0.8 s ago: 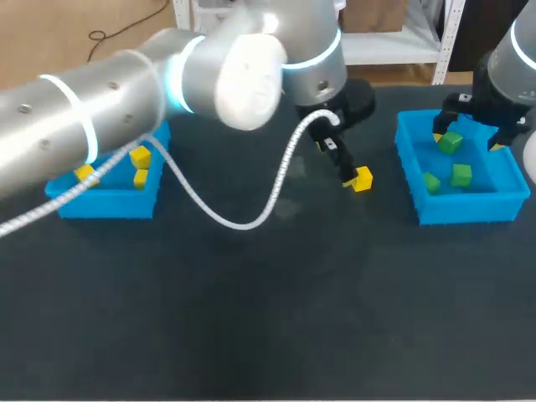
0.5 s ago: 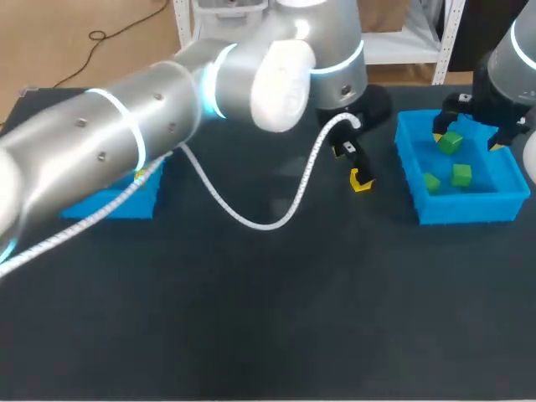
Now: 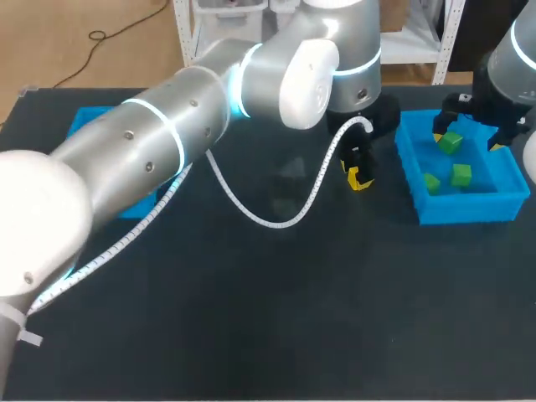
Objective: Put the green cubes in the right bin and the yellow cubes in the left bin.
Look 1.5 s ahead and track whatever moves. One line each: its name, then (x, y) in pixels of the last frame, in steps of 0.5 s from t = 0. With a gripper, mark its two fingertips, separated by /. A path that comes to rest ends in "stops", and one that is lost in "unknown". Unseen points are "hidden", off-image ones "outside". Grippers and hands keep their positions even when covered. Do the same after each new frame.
yellow cube: (359, 178) (341, 117) (244, 102) (147, 86)
robot's left gripper: (349, 169)/(362, 186) (339, 116)/(347, 126) (232, 61)/(244, 70) (139, 84)/(154, 90)

